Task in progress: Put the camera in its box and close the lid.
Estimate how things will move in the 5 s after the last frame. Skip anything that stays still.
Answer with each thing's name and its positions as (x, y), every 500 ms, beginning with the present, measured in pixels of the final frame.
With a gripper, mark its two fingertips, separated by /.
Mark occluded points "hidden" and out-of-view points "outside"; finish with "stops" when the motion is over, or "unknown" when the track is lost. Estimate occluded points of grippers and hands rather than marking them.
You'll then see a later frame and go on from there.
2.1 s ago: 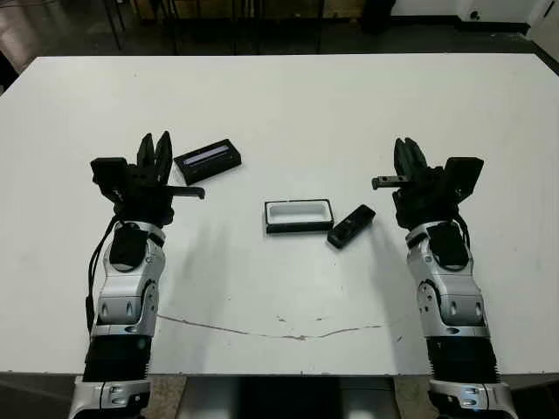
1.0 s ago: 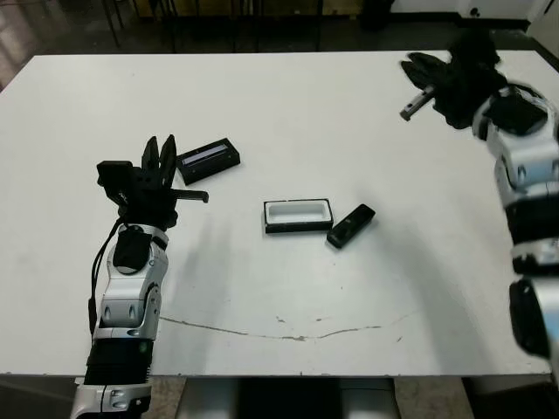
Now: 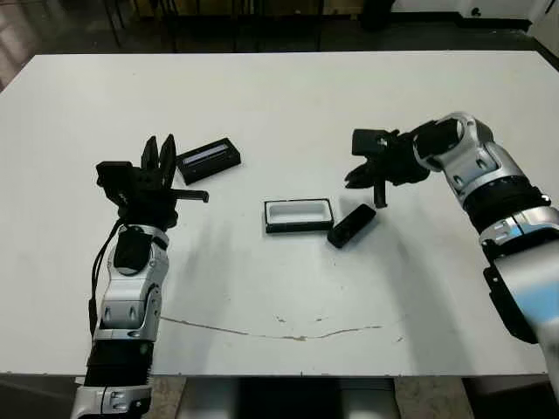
small black camera: (351, 226) (351, 226) (355, 230) (358, 234) (358, 239) (358, 243) stops
right gripper: (345, 187)/(345, 179) (344, 200)/(344, 192) (356, 209)/(355, 201) (368, 218)/(367, 210) (371, 226)/(370, 218) (374, 234)/(374, 226) (386, 221)/(387, 213) (411, 174)/(414, 167) (414, 162)/(421, 151) (378, 214)/(396, 182) (363, 243)/(386, 189)

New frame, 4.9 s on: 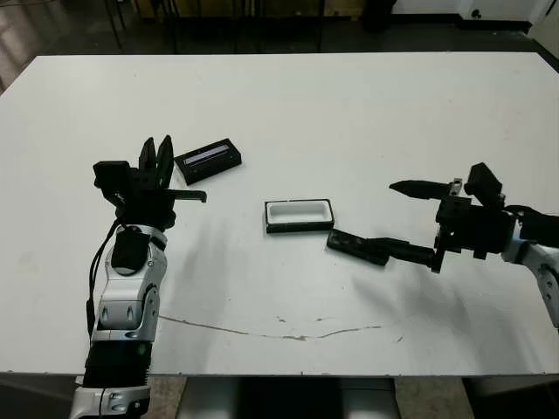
small black camera: (358, 246) (358, 246) (358, 246) (358, 246) (359, 244) (360, 235) (372, 210) (376, 179) (334, 184) (318, 202) (312, 204)
right gripper: (363, 241)/(389, 186) (360, 251)/(377, 199) (358, 260)/(375, 209) (358, 263)/(374, 219) (360, 253)/(371, 227) (365, 243)/(370, 225) (377, 217)/(384, 201) (383, 189)/(390, 170) (341, 191)/(341, 170) (327, 206)/(324, 186) (321, 208)/(318, 188)

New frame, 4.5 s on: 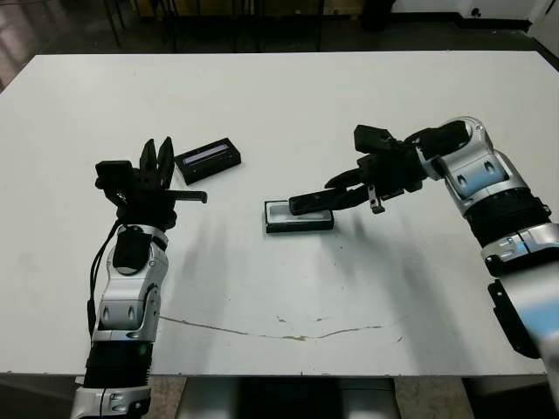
small black camera: (318, 202) (312, 204) (306, 206) (304, 207) (304, 209) (297, 210) stops
right gripper: (327, 206)/(324, 186) (321, 208)/(318, 188) (315, 210)/(312, 191) (312, 211)/(310, 193) (312, 213)/(309, 195) (305, 215)/(301, 196) (306, 216)/(300, 192) (311, 210)/(299, 165) (315, 185)/(311, 153) (320, 159)/(324, 141) (320, 166)/(325, 155)

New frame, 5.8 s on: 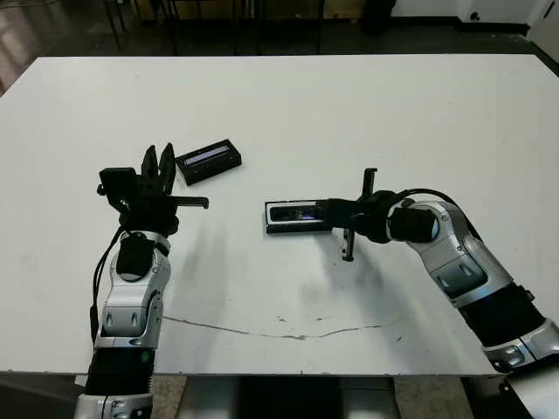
black box lid with stripe: (207, 161) (207, 161) (207, 161) (207, 161) (207, 161) (207, 161) (209, 161) (211, 161) (218, 158) (232, 167) (239, 168)
left gripper: (154, 145)/(170, 142) (146, 131)/(164, 130) (146, 97)/(172, 111) (158, 99)/(190, 121) (174, 131)/(208, 152) (187, 157)/(222, 177) (189, 159)/(217, 178) (190, 160)/(212, 179) (194, 164)/(215, 181) (205, 170)/(225, 189) (219, 159)/(233, 179)
right gripper: (315, 214)/(315, 206) (349, 143)/(355, 139) (368, 116)/(376, 114) (374, 123)/(382, 120) (380, 133)/(388, 131) (385, 142)/(393, 140) (389, 148)/(397, 144) (393, 153)/(400, 149) (394, 156)/(402, 154) (388, 161)/(395, 157) (383, 163)/(390, 160)

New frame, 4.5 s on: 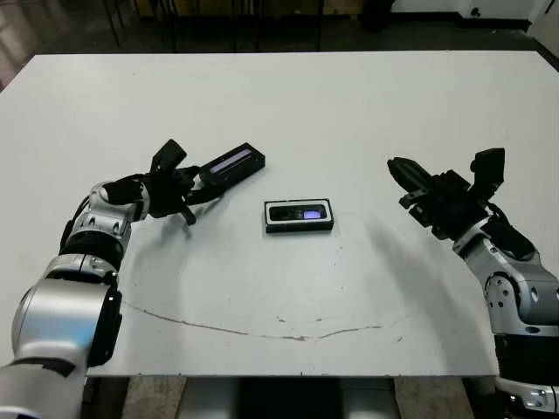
black box lid with stripe: (232, 167) (239, 168) (267, 178) (280, 184) (290, 189) (299, 194) (300, 196) stops
left gripper: (205, 170)/(225, 189) (219, 159)/(233, 179) (243, 166)/(257, 188) (253, 173)/(266, 195) (260, 180)/(273, 201) (267, 187)/(279, 207) (265, 198)/(274, 215) (261, 210)/(267, 223) (253, 214)/(258, 225) (227, 183)/(240, 205) (201, 152)/(223, 185)

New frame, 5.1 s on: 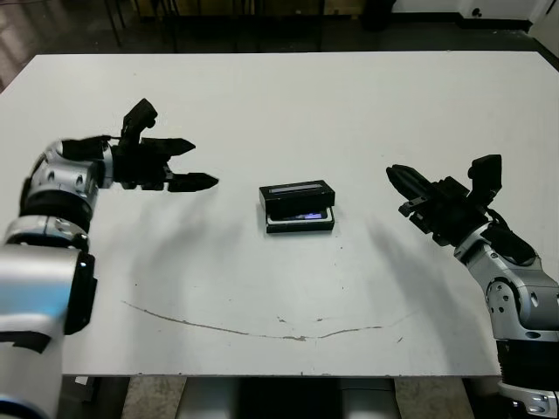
black box lid with stripe: (297, 198) (297, 198) (297, 198) (297, 198) (297, 198) (297, 198) (298, 198) (299, 198) (295, 193) (289, 170) (293, 172)
left gripper: (196, 146)/(219, 181) (216, 154)/(240, 182) (237, 162)/(261, 184) (254, 169)/(277, 190) (264, 176)/(286, 201) (273, 182)/(293, 209) (278, 185)/(294, 207) (283, 189)/(295, 206) (280, 187)/(292, 202) (269, 166)/(283, 183) (273, 158)/(281, 185)

